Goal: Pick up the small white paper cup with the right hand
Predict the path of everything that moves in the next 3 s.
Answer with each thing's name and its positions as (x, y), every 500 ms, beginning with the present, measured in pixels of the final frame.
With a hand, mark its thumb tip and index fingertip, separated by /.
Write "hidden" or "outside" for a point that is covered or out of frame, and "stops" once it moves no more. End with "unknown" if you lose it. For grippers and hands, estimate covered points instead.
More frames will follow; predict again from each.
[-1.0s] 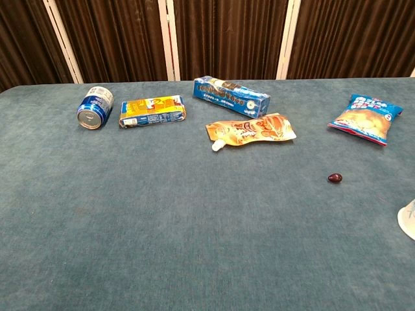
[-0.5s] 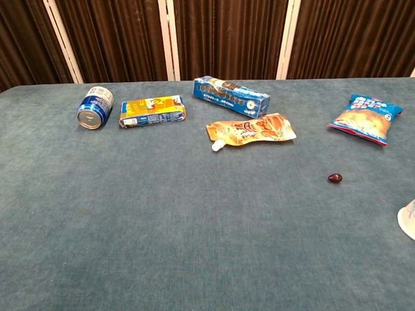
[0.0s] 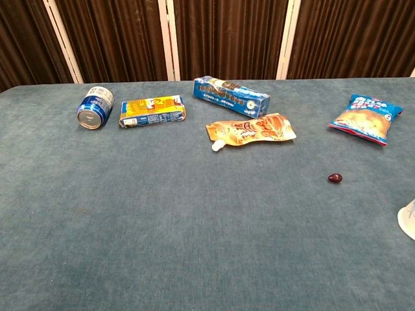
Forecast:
small white paper cup: (413, 218) (413, 218) (414, 229) (398, 209) (361, 163) (355, 170) (351, 165)
right robot hand: outside outside outside outside (375, 167)/(363, 133) (367, 173)/(357, 142) (377, 169)/(355, 115)

